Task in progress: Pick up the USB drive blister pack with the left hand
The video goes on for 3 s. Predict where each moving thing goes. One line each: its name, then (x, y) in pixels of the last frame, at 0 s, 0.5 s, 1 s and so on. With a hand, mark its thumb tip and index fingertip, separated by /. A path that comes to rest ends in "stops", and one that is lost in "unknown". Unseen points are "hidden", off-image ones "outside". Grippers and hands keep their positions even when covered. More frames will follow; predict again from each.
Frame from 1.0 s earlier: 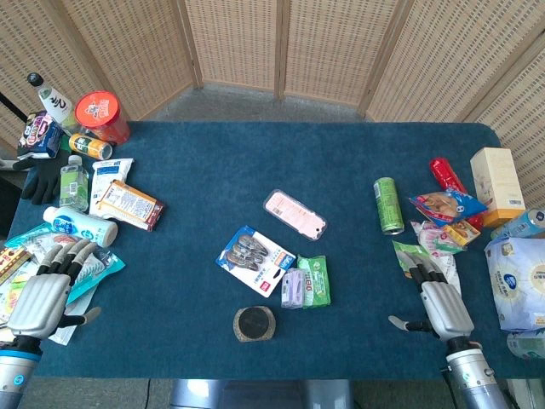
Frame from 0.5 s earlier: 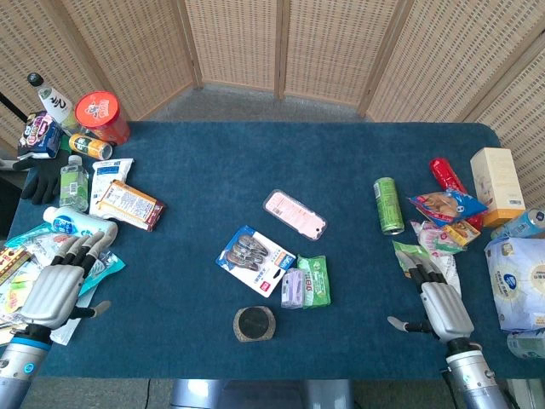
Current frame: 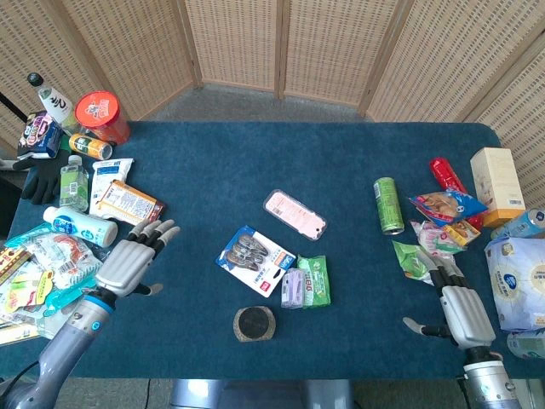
blue and white blister pack: (255, 261) (255, 261) (257, 260) (257, 254) (236, 231) (213, 200) (205, 187)
left robot hand: (161, 287)/(179, 228) (211, 278)/(233, 227) (238, 273)/(260, 229) (247, 265)/(261, 233) (227, 247)/(238, 214) (208, 219)/(214, 179) (202, 209)/(204, 168)
right robot hand: (404, 320)/(417, 253) (417, 320)/(433, 252) (424, 321)/(442, 253) (427, 322)/(449, 254) (423, 320)/(443, 253) (419, 318)/(437, 251) (415, 316)/(433, 250)

